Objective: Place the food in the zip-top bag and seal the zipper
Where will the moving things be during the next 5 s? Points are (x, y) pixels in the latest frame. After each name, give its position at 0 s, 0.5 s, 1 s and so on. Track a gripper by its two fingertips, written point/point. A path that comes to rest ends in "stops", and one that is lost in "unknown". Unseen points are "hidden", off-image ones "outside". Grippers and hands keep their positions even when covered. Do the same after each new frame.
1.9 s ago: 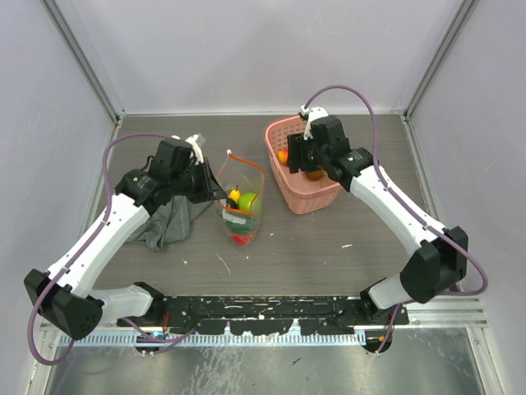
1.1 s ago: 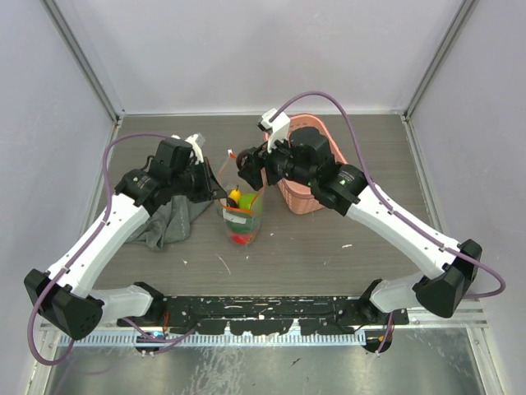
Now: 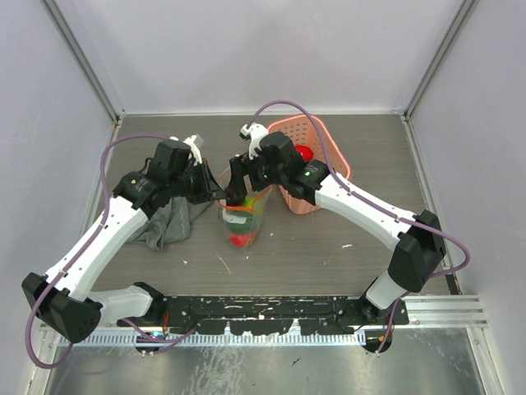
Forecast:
robot's right gripper: (230, 187)/(251, 175) (234, 179)/(256, 164) (270, 156)/(296, 144) (294, 152)/(321, 145) (302, 166)/(324, 160) (305, 177)/(323, 171) (305, 178)/(322, 171) (302, 179)/(320, 172) (299, 176)/(316, 169) (300, 178)/(316, 172) (302, 169)/(320, 164)

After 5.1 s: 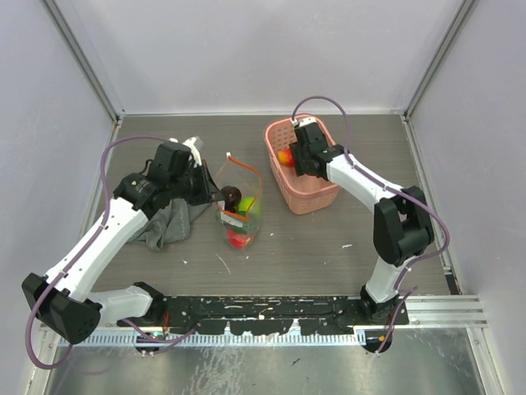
clear zip-top bag with orange zipper: (239, 201) (238, 203) (236, 209) (233, 212) stops
dark purple round fruit: (231, 197) (230, 198) (227, 202) (225, 204) stops
brown kiwi: hidden hidden hidden (247, 174) (242, 180) (235, 191) (246, 211) stops
robot's left gripper: (222, 197)/(223, 197) (220, 197)/(222, 197) (216, 200)/(217, 200) (214, 202)/(215, 201) (214, 203)/(215, 203) (214, 203)/(215, 202) (214, 203)/(215, 202) (214, 203)/(215, 203) (212, 204)/(213, 203) stops
robot's right gripper: (303, 168)/(321, 163) (302, 160)/(321, 156) (289, 161)/(308, 156) (255, 178)/(274, 168) (230, 187)/(246, 176) (227, 197)/(243, 187) (227, 198)/(247, 186) (227, 196)/(249, 182) (243, 176)/(269, 160) (285, 151)/(313, 141) (297, 156)/(319, 138)

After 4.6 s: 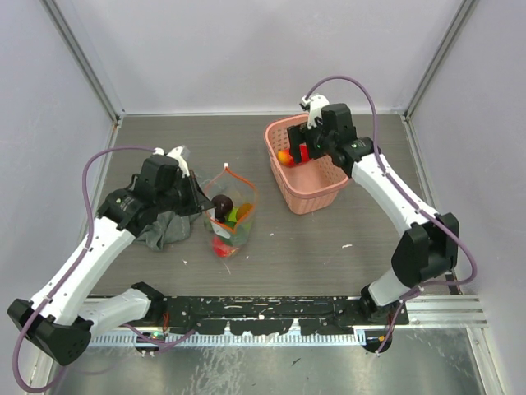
robot's right gripper: (290, 153)/(317, 142) (299, 158)/(317, 137) (302, 168)/(307, 142) (297, 170)/(299, 146) (295, 166)/(298, 149) (306, 164)/(311, 150) (308, 168)/(314, 159) (304, 167)/(317, 152) (298, 159)/(313, 143) (298, 175)/(308, 159) (294, 173)/(305, 157)

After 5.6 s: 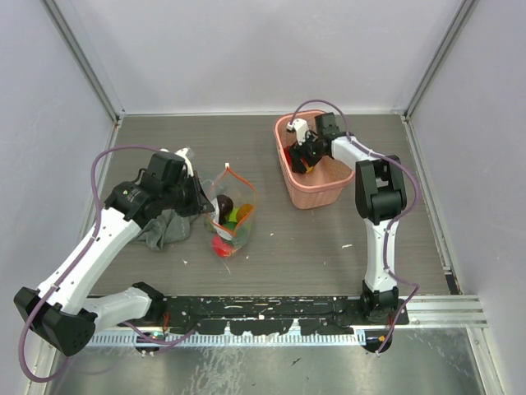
red and yellow mango: (298, 160) (302, 158) (310, 147) (301, 143) (286, 141) (269, 153) (252, 167) (237, 181) (234, 193) (232, 206) (232, 207)
robot's right gripper: (293, 171)/(304, 159) (296, 173)/(309, 162) (304, 156)/(321, 148) (300, 146)/(320, 142) (272, 148)/(293, 144) (249, 163)/(269, 159) (226, 181)/(246, 174) (222, 189)/(242, 182) (221, 196)/(243, 188) (222, 199)/(244, 190) (235, 195)/(258, 185)

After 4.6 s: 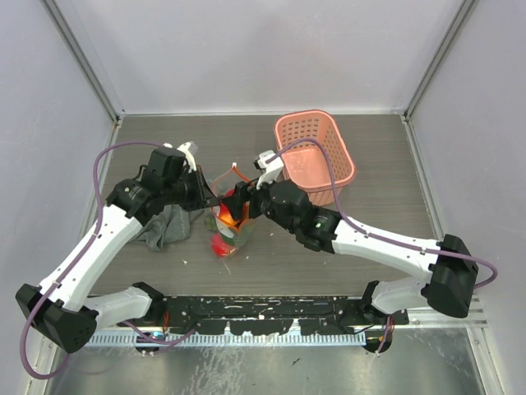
clear zip-top bag with orange zipper: (231, 212) (231, 212) (238, 207) (244, 201) (240, 210) (239, 218) (239, 216) stops
brown kiwi: (244, 214) (245, 215) (248, 208) (251, 201) stops
robot's left gripper: (217, 202)/(219, 202) (217, 202)/(218, 202) (217, 203)/(218, 202) (220, 200)/(221, 200) (230, 209)/(231, 209) (242, 207)/(244, 206) (214, 195)/(227, 191) (193, 189)/(208, 183) (201, 189)/(213, 184) (201, 181)/(207, 176) (207, 175)/(210, 174)
robot's right gripper: (223, 199)/(245, 189) (240, 196)/(262, 187) (256, 199)/(262, 197) (244, 176)/(245, 175) (250, 177)/(251, 176) (242, 177)/(243, 176) (245, 177)/(245, 177) (245, 176)/(245, 175) (244, 177)/(245, 176) (242, 178)/(242, 177) (240, 179)/(240, 178)

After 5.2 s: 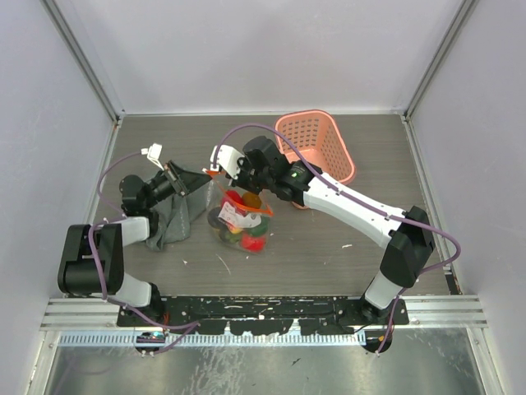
dark purple round fruit: (217, 217) (214, 218) (213, 221) (213, 223) (212, 226) (212, 228) (212, 229) (213, 230) (214, 229) (215, 220) (217, 218)
brown kiwi: (251, 201) (249, 199) (245, 198) (241, 196) (237, 194) (236, 195) (234, 196) (233, 195) (234, 195) (242, 194) (245, 196)
red and yellow mango: (233, 209) (233, 211) (233, 214) (233, 217) (233, 220) stops
robot's left gripper: (210, 176)/(211, 175) (208, 178)/(208, 178) (206, 185)/(206, 185) (207, 189)/(208, 189) (209, 189)/(210, 189) (210, 191)/(210, 191) (209, 192)/(210, 192) (207, 193)/(207, 193) (204, 192)/(205, 192) (205, 186)/(213, 188) (206, 180)/(219, 188)
robot's right gripper: (240, 180)/(240, 179) (243, 175)/(244, 174) (246, 179)/(250, 168) (223, 181)/(227, 163) (208, 189)/(210, 172) (208, 189)/(209, 174) (206, 190)/(208, 179) (209, 187)/(209, 185) (216, 186)/(216, 184) (222, 184)/(223, 182) (223, 183)/(223, 181)

